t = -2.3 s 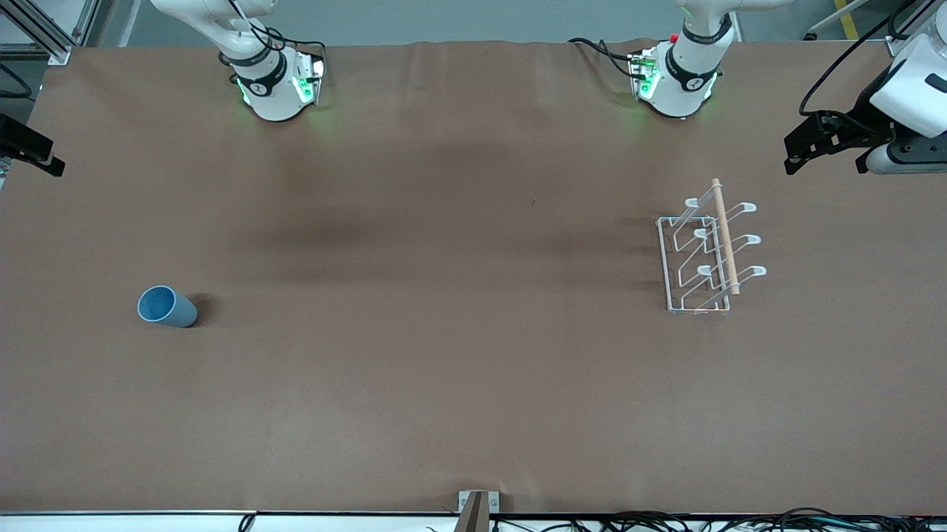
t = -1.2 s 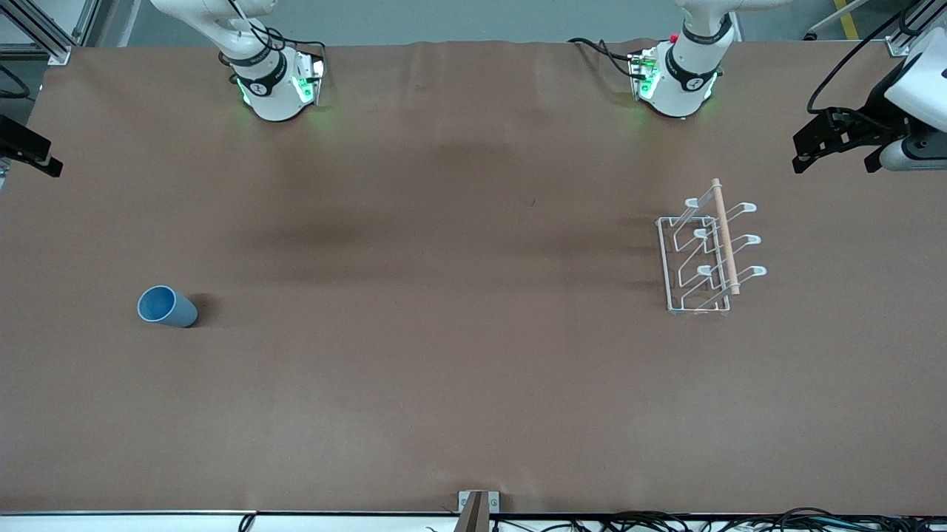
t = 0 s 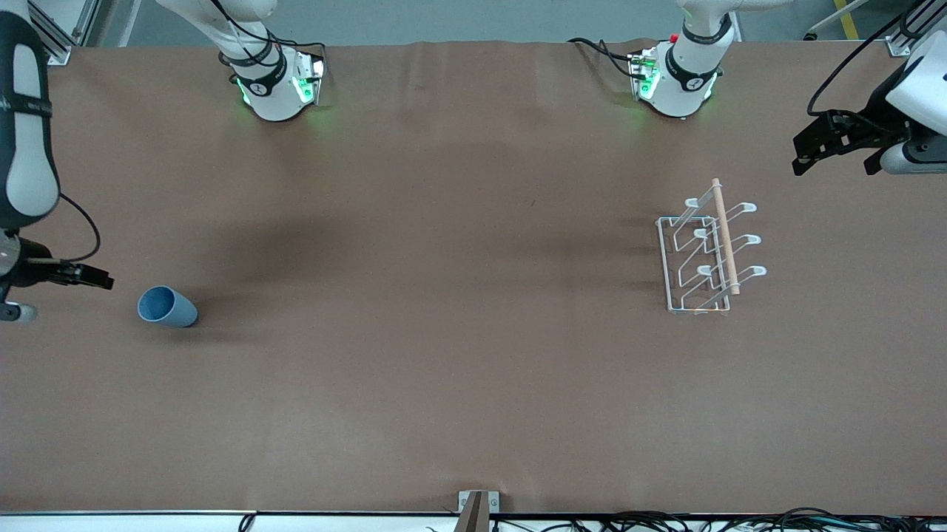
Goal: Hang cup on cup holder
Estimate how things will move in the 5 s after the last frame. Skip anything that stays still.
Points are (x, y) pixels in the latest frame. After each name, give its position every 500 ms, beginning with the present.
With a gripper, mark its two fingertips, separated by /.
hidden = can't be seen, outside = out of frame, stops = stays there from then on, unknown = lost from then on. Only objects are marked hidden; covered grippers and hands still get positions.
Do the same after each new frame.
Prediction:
blue cup: (167, 306) (167, 306) (167, 306) (187, 301) (239, 288) (292, 275) (367, 249) (411, 226) (427, 217) (442, 207) (457, 198)
robot's left gripper: (799, 171)/(865, 170) (798, 171)/(865, 170) (796, 168)/(861, 167) (772, 163)/(836, 166) (716, 178)/(774, 186) (639, 163)/(695, 182) (529, 152)/(579, 183) (469, 149)/(512, 188) (447, 167)/(475, 211) (440, 173)/(461, 218) (443, 185)/(458, 222)
robot's right gripper: (66, 279)/(107, 283) (109, 295)/(142, 298) (128, 301)/(150, 301) (141, 301)/(143, 301) (182, 286)/(183, 286) (269, 275)/(269, 274) (343, 252)/(343, 252) (392, 229)/(392, 229) (413, 216)/(413, 215) (430, 199)/(430, 199) (436, 200)/(436, 199)

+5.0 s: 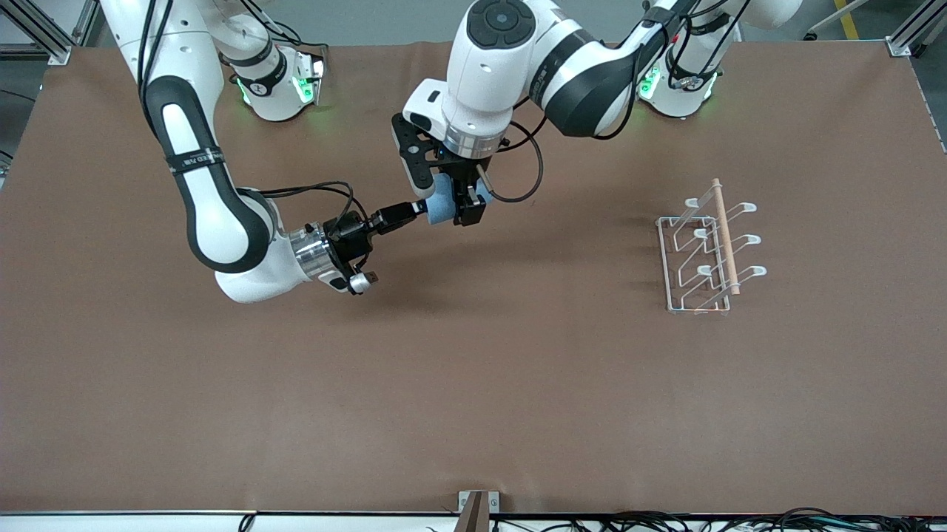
blue cup: (457, 198) (522, 206) (639, 212) (715, 218) (724, 230) (723, 243) (721, 255) (708, 264) (695, 273) (687, 279) (687, 279)
robot's left gripper: (443, 185)/(458, 222) (501, 192)/(514, 226) (638, 201)/(653, 238) (716, 208)/(730, 243) (733, 223)/(746, 257) (735, 237)/(750, 270) (721, 248)/(735, 278) (709, 252)/(727, 287) (704, 256)/(743, 286) (751, 243)/(816, 264) (809, 205)/(882, 215)
robot's right gripper: (436, 200)/(436, 199) (433, 201)/(433, 197) (344, 268)/(361, 259) (203, 281)/(233, 274) (86, 269)/(131, 263) outside/(58, 232) outside/(49, 208) outside/(58, 186) (3, 178)/(65, 181) outside/(60, 181) outside/(58, 180)

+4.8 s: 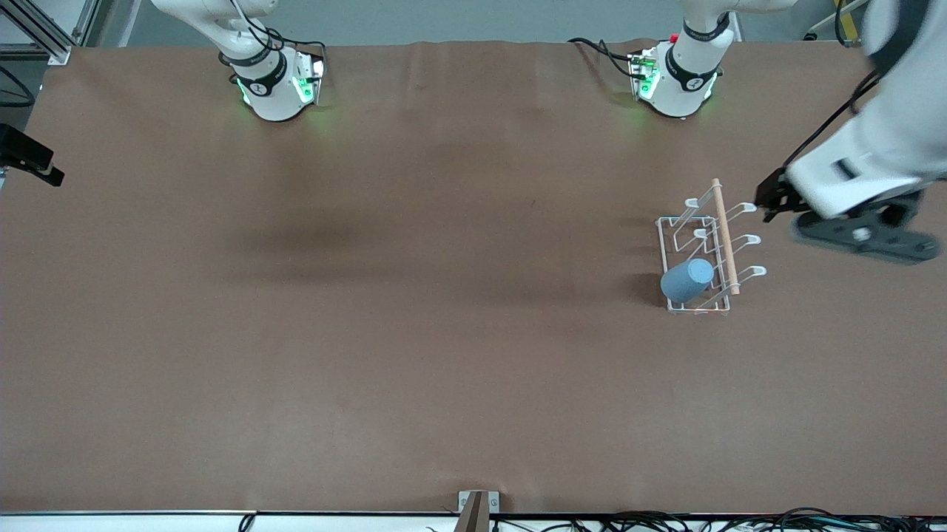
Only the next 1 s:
robot's left gripper: (770, 219)/(841, 234) (809, 180)/(880, 184) (795, 151)/(864, 152)

